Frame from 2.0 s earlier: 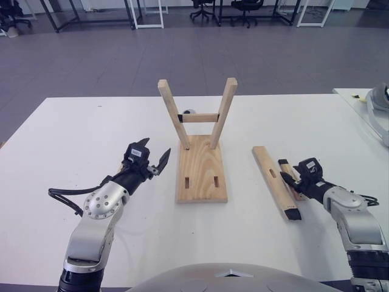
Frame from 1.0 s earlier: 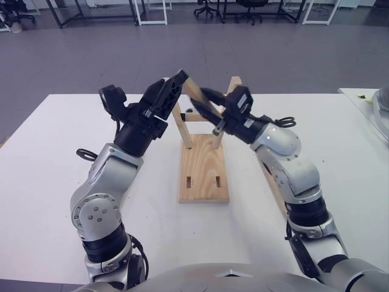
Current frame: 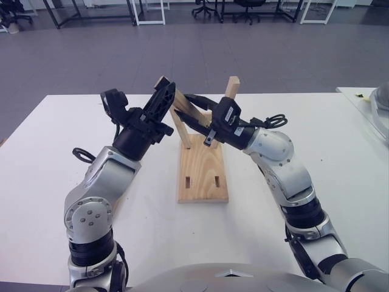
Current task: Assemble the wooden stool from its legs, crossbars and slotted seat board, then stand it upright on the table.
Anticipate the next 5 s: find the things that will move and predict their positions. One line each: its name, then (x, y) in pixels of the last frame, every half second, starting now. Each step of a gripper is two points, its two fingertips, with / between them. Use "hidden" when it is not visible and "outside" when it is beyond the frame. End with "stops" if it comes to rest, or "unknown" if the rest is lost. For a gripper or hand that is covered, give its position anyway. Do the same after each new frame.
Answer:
short wooden crossbar: (185, 105) (134, 135) (97, 161) (101, 168) (107, 170) (105, 169) (110, 169) (90, 137) (88, 90) (112, 75) (116, 89)
slotted wooden leg: (117, 187) (117, 187) (117, 187) (116, 190) (119, 191) (119, 191) (119, 191) (105, 152) (121, 93) (157, 57) (158, 66)
left gripper: (167, 80)/(174, 83) (115, 115)/(123, 118) (79, 146)/(88, 148) (84, 152)/(92, 155) (96, 154)/(103, 156) (99, 169)/(110, 169) (103, 190)/(119, 190) (91, 168)/(112, 168) (101, 122)/(124, 126) (135, 97)/(160, 104) (137, 101)/(160, 109)
right gripper: (174, 109)/(184, 94) (190, 138)/(198, 122) (202, 161)/(210, 144) (201, 161)/(209, 145) (201, 162)/(208, 145) (200, 163)/(207, 146) (199, 164)/(206, 148) (196, 130)/(206, 116) (188, 69)/(198, 60) (177, 25)/(185, 21) (169, 20)/(180, 22)

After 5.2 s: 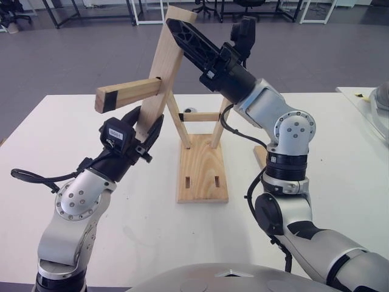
slotted seat board with two legs: (201, 152) (201, 152) (201, 152) (202, 151) (208, 145) (214, 142) (216, 142) (218, 142) (218, 142) (216, 142) (214, 142)
short wooden crossbar: (128, 94) (138, 99) (194, 102) (222, 138) (224, 136) (226, 139) (233, 147) (239, 147) (240, 147) (234, 149) (227, 149)
slotted wooden leg: (165, 75) (169, 81) (214, 111) (245, 143) (250, 135) (254, 132) (261, 137) (266, 134) (267, 134) (263, 137) (257, 139)
left gripper: (141, 106)/(163, 114) (145, 108)/(165, 118) (130, 134)/(155, 145) (94, 156)/(130, 159) (88, 157)/(125, 158) (85, 156)/(122, 157) (87, 155)/(124, 157) (88, 154)/(125, 157) (90, 150)/(126, 153) (89, 146)/(126, 151) (94, 146)/(130, 151)
right gripper: (167, 19)/(178, 23) (172, 30)/(184, 32) (234, 74)/(244, 77) (255, 110)/(266, 112) (256, 104)/(270, 106) (256, 105)/(271, 105) (262, 106)/(280, 105) (264, 86)/(287, 82) (270, 114)/(288, 107) (255, 156)/(268, 144) (255, 168)/(270, 161)

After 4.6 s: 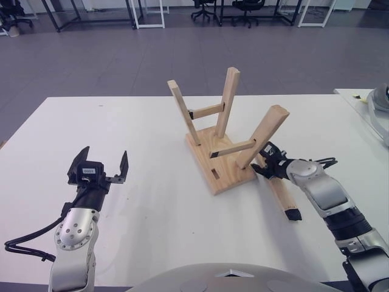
slotted seat board with two legs: (216, 142) (213, 142) (213, 142) (213, 142) (213, 142) (213, 142) (212, 142) (211, 142) (210, 142) (204, 141) (197, 139)
short wooden crossbar: (233, 149) (226, 149) (224, 149) (224, 149) (224, 149) (224, 149) (223, 149) (220, 150) (218, 150) (202, 148) (192, 146)
slotted wooden leg: (262, 137) (256, 139) (255, 139) (255, 139) (255, 139) (255, 139) (255, 140) (253, 141) (251, 141) (235, 144) (225, 145)
slotted wooden leg with black tip: (276, 182) (274, 188) (254, 138) (230, 73) (205, 9) (196, 17) (185, 39) (171, 83) (158, 128) (152, 155) (150, 147)
left gripper: (89, 146)/(126, 150) (95, 145)/(131, 151) (115, 104)/(147, 108) (138, 52)/(166, 54) (161, 0)/(185, 0) (148, 0)/(171, 0) (138, 19)/(159, 18) (132, 67)/(148, 64) (127, 115)/(137, 111) (129, 141)/(137, 137) (132, 132)/(141, 129)
right gripper: (251, 164)/(263, 151) (256, 169)/(272, 163) (235, 123)/(254, 118) (208, 64)/(230, 59) (181, 5)/(205, 0) (178, 20)/(200, 0) (184, 49)/(203, 21) (205, 96)/(219, 73) (226, 144)/(234, 125) (227, 173)/(231, 152) (222, 172)/(226, 153)

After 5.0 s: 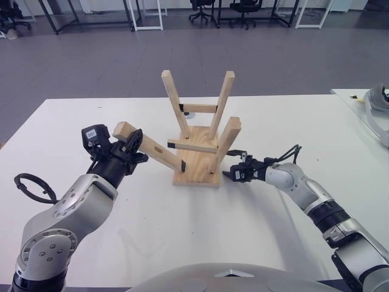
slotted seat board with two legs: (197, 139) (184, 138) (186, 136) (189, 134) (193, 133) (196, 132) (199, 132) (200, 132) (200, 131) (198, 138) (197, 160)
short wooden crossbar: (192, 146) (176, 145) (179, 141) (183, 136) (187, 136) (192, 136) (199, 137) (200, 137) (200, 137) (190, 145) (167, 166)
slotted wooden leg: (225, 145) (207, 142) (212, 138) (216, 134) (220, 134) (224, 133) (230, 132) (231, 132) (231, 132) (219, 145) (193, 178)
slotted wooden leg with black tip: (150, 147) (142, 141) (149, 136) (156, 132) (162, 131) (167, 131) (170, 132) (170, 132) (171, 132) (161, 136) (144, 147)
left gripper: (132, 132)/(141, 129) (128, 123)/(137, 120) (135, 117)/(145, 115) (141, 112)/(153, 110) (148, 112)/(160, 109) (137, 85)/(155, 84) (100, 20)/(134, 21) (101, 51)/(132, 51) (111, 105)/(134, 105) (135, 150)/(151, 153) (125, 181)/(142, 188)
right gripper: (222, 172)/(226, 153) (214, 170)/(213, 151) (199, 100)/(217, 80) (184, 30)/(220, 9) (171, 94)/(193, 71) (171, 106)/(189, 83) (191, 44)/(219, 21) (203, 66)/(227, 46) (215, 109)/(229, 92) (213, 153)/(217, 132) (219, 179)/(223, 154)

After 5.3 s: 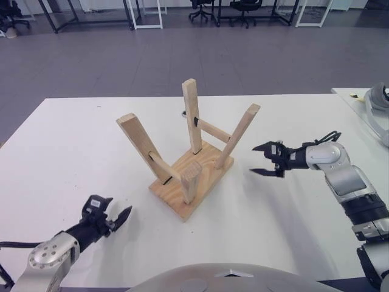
slotted seat board with two legs: (198, 162) (189, 167) (185, 170) (188, 170) (191, 170) (192, 174) (193, 181) (193, 182) (192, 172) (196, 129) (197, 137)
short wooden crossbar: (166, 167) (155, 160) (150, 153) (154, 146) (158, 139) (161, 139) (161, 148) (160, 150) (159, 134) (154, 133) (156, 154)
slotted wooden leg: (191, 181) (157, 178) (139, 171) (144, 156) (149, 141) (154, 134) (157, 138) (156, 140) (157, 122) (151, 111) (159, 136)
slotted wooden leg with black tip: (145, 148) (147, 138) (151, 133) (156, 136) (161, 139) (164, 150) (165, 164) (164, 166) (163, 162) (157, 157) (157, 185)
left gripper: (113, 198)/(132, 206) (124, 185)/(140, 194) (130, 178)/(144, 188) (128, 177)/(143, 189) (126, 177)/(141, 191) (124, 176)/(140, 190) (122, 182)/(138, 197) (138, 184)/(151, 198) (136, 167)/(150, 178) (115, 136)/(123, 130) (126, 137)/(133, 126)
right gripper: (249, 170)/(252, 150) (236, 178)/(240, 160) (231, 183)/(235, 166) (237, 182)/(240, 163) (243, 181)/(245, 161) (248, 180)/(248, 158) (250, 186)/(249, 163) (241, 196)/(243, 175) (237, 175)/(246, 158) (263, 100)/(270, 109) (254, 119)/(261, 128)

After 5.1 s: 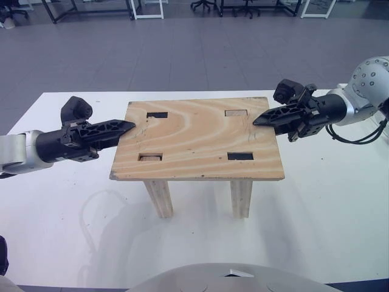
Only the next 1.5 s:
slotted seat board with two legs: (198, 139) (193, 145) (179, 144) (177, 145)
short wooden crossbar: (157, 158) (157, 168) (145, 169) (143, 169)
slotted wooden leg: (161, 141) (165, 150) (152, 151) (150, 150)
slotted wooden leg with black tip: (157, 190) (150, 193) (139, 196) (137, 195)
left gripper: (128, 137)/(136, 125) (139, 134)/(147, 123) (119, 141)/(126, 126) (65, 136)/(94, 129)
right gripper: (252, 123)/(259, 132) (227, 137)/(239, 145) (241, 116)/(238, 140) (242, 102)/(263, 101)

